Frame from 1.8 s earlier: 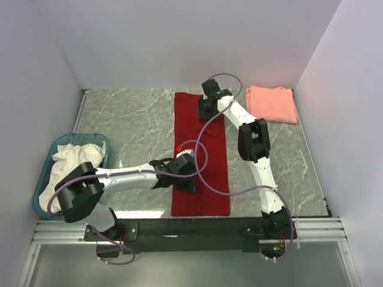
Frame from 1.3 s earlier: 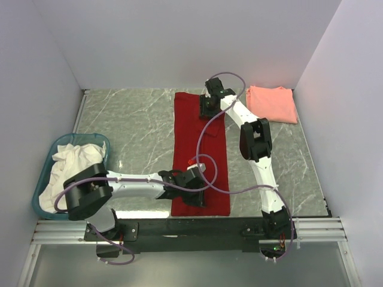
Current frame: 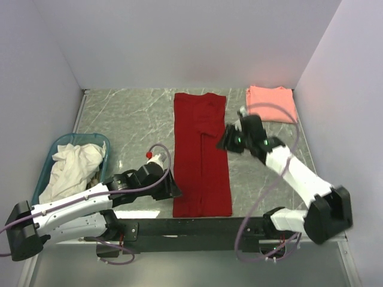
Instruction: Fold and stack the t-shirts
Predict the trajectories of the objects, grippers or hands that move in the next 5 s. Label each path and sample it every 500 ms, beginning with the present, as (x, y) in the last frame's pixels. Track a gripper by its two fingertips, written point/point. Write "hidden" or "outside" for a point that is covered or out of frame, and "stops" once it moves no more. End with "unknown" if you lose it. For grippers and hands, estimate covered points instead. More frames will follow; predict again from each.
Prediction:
dark red t-shirt: (202, 156) (202, 156) (202, 156) (202, 156) (201, 157) (201, 157) (200, 146) (200, 139) (200, 136) stops
robot's left gripper: (174, 195)/(182, 193) (171, 209)/(176, 207) (171, 212)/(177, 210) (176, 215)/(180, 214) (174, 218)/(174, 218) (176, 211)/(177, 211) (179, 180)/(179, 180) (183, 156)/(183, 156) (184, 145)/(184, 145) (181, 139)/(181, 139) (179, 136)/(179, 136)
robot's right gripper: (217, 146)/(224, 147) (228, 192)/(233, 194) (229, 207)/(234, 208) (228, 210)/(231, 212) (230, 216)/(230, 216) (229, 208)/(229, 208) (224, 183)/(224, 183) (223, 153)/(223, 153) (222, 144)/(222, 144) (224, 137)/(224, 137) (223, 136)/(223, 136)

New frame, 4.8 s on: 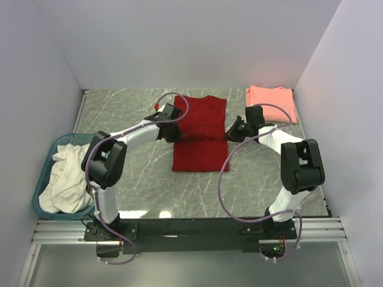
robot's left gripper: (179, 139)/(179, 139) (179, 135)/(179, 135) (173, 131)/(179, 128) (186, 134)/(186, 134) (183, 135)/(183, 135) (181, 134)/(181, 134) (184, 133)/(184, 133) (183, 163)/(183, 163) (180, 165)/(180, 165) (176, 166)/(176, 166) (173, 172)/(177, 170)
robot's right gripper: (223, 137)/(223, 137) (224, 132)/(224, 132) (225, 130)/(229, 133) (209, 128)/(213, 130) (202, 131)/(204, 132) (201, 127)/(204, 128) (208, 115)/(211, 117) (210, 160)/(213, 162) (219, 164)/(221, 165) (225, 167)/(228, 168) (229, 166)/(233, 168)

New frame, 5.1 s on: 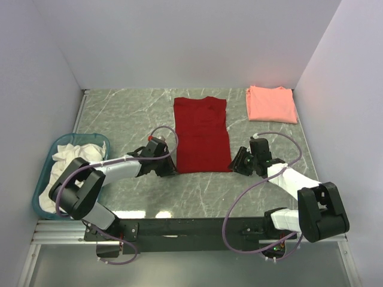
dark red t-shirt: (202, 136) (202, 136) (201, 137) (199, 147) (195, 162) (194, 156) (193, 150) (194, 147) (191, 140) stops
robot's left gripper: (175, 173)/(178, 172) (178, 172)/(181, 171) (179, 172)/(179, 172) (173, 184)/(173, 184) (170, 202)/(170, 202) (169, 188)/(169, 188) (165, 162)/(165, 162) (164, 140)/(164, 140) (161, 128)/(161, 128) (157, 124)/(162, 121) (168, 125)/(168, 125)
robot's right gripper: (229, 167)/(234, 169) (229, 169)/(233, 171) (228, 170)/(228, 170) (228, 183)/(228, 183) (228, 194)/(228, 194) (232, 182)/(232, 182) (229, 157)/(229, 157) (224, 131)/(224, 131) (215, 116)/(215, 116) (213, 109)/(216, 111) (213, 119)/(217, 121)

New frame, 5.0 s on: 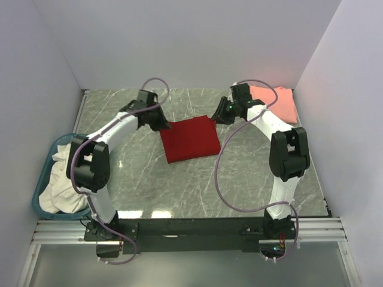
dark red t-shirt: (190, 139) (191, 141) (191, 155) (191, 155) (191, 155) (191, 155) (191, 155) (192, 155) (198, 147) (227, 115) (246, 103)
robot's left gripper: (171, 128)/(171, 128) (185, 153)/(185, 153) (178, 166)/(178, 166) (168, 174)/(168, 174) (167, 172)/(167, 172) (167, 165)/(167, 165) (166, 164)/(166, 164) (165, 165)/(165, 165) (161, 156)/(161, 156) (156, 164)/(156, 164) (155, 165)/(155, 165)
robot's right gripper: (211, 120)/(215, 122) (203, 145)/(207, 147) (203, 162)/(207, 163) (204, 163)/(208, 164) (212, 153)/(220, 155) (215, 142)/(224, 145) (210, 148)/(220, 150) (209, 150)/(212, 150) (215, 136)/(215, 136) (241, 100)/(241, 100) (255, 85)/(255, 85)

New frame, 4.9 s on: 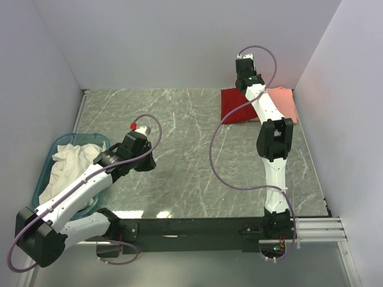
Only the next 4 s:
dark red t-shirt: (245, 104) (249, 99) (256, 96) (264, 95) (268, 95) (271, 100) stops
robot's right gripper: (255, 88)/(255, 88) (258, 81)/(258, 81) (268, 76)/(268, 76) (272, 75)/(272, 75) (281, 77)/(281, 77) (278, 90)/(291, 86) (270, 85)/(285, 82) (225, 102)/(242, 100) (221, 140)/(238, 141)

